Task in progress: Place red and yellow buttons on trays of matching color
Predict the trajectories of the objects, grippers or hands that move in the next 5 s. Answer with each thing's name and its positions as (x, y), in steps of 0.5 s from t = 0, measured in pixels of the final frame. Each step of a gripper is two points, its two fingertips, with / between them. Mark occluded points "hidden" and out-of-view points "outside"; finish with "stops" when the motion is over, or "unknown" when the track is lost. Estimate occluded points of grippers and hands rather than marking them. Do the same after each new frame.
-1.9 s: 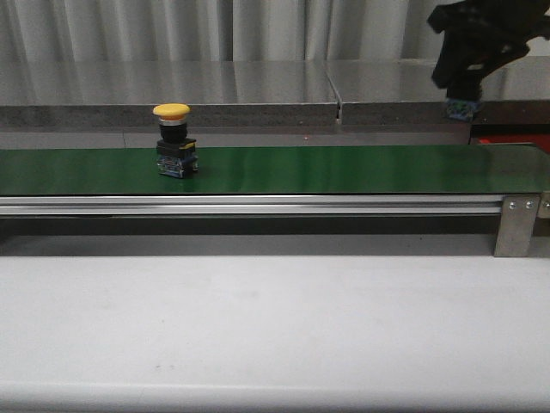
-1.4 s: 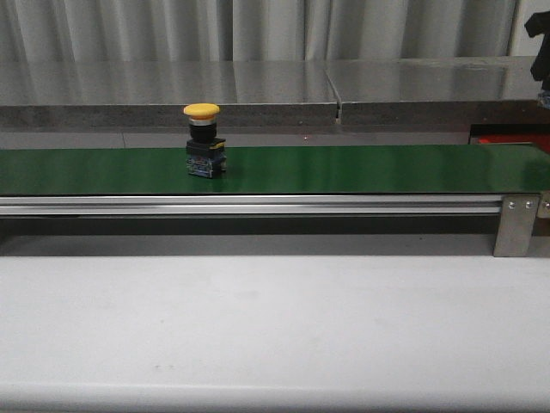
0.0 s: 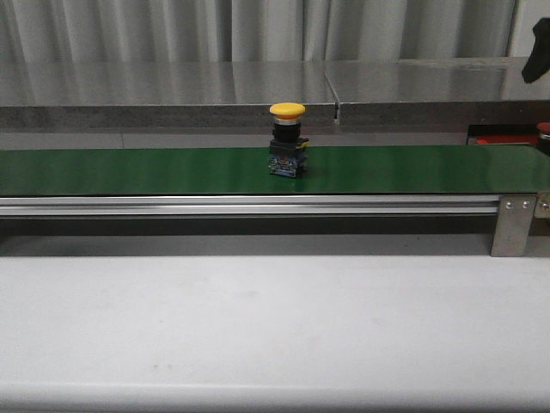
yellow push button: (288, 140) (318, 140) (347, 140) (378, 139) (408, 139) (428, 126) hidden hidden hidden hidden hidden
robot's right gripper: (542, 75)/outside outside (497, 60)/outside (421, 100)/(468, 101) (395, 121)/(430, 121) (403, 129)/(425, 130) outside outside outside outside outside

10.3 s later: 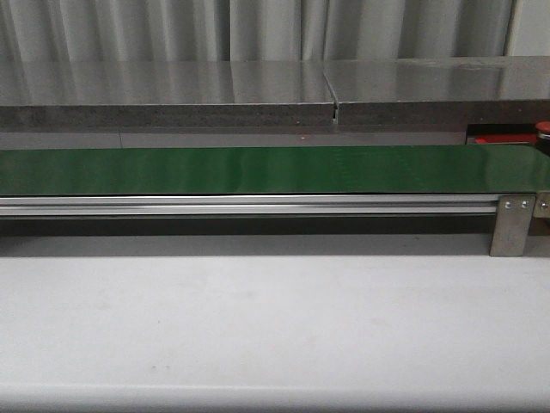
red push button: hidden hidden hidden hidden hidden hidden (4, 149) (14, 144) (39, 144) (73, 143) (107, 143)

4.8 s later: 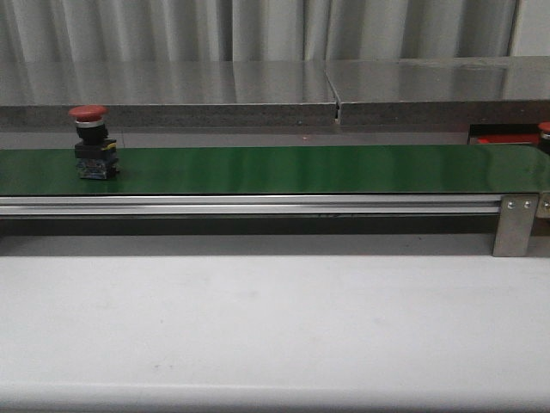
red push button: (94, 143) (127, 143) (156, 143) (186, 143) (217, 142) (247, 142) (277, 142) (308, 142) (340, 141) (371, 141) (403, 140)
yellow push button: hidden hidden hidden hidden (0, 145) (9, 144) (32, 143) (61, 142) (91, 142) (120, 142) (151, 141)
robot's right gripper: outside outside outside outside outside outside outside outside outside (517, 33)/outside (425, 84)/(479, 91)

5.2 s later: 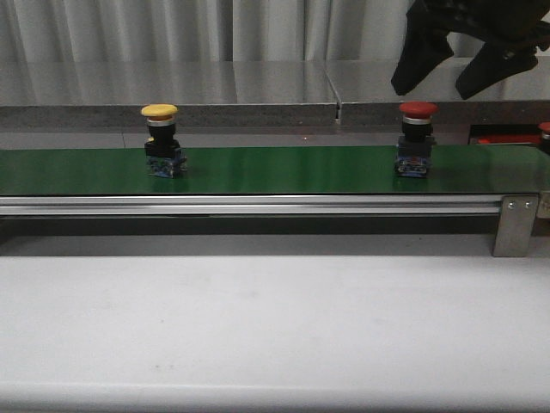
red push button: (416, 140) (443, 142) hidden hidden hidden hidden hidden hidden hidden hidden hidden
yellow push button: (163, 141) (192, 141) (223, 141) (253, 140) (283, 140) (314, 140) (343, 139) (373, 139) (405, 139) (438, 138) (467, 138)
robot's right gripper: (414, 90)/(464, 97) (415, 141)/(441, 144) (511, 39)/(539, 41) outside outside outside outside outside outside (522, 117)/outside (485, 131)/(532, 129)

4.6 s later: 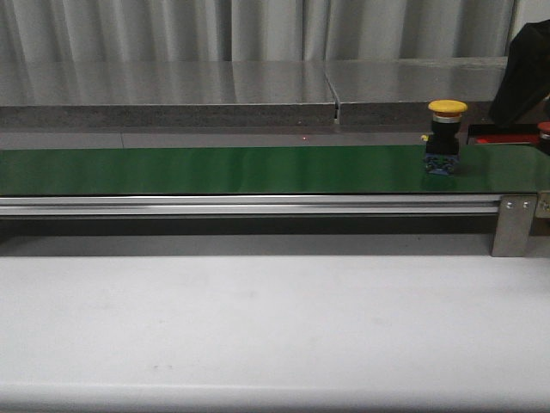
yellow push button: (444, 138) (473, 138) (513, 112) (545, 92) hidden hidden hidden hidden hidden hidden hidden
robot's right gripper: (512, 120)/outside (480, 128)/(526, 127) (478, 137)/(504, 136) outside outside outside outside outside outside outside outside

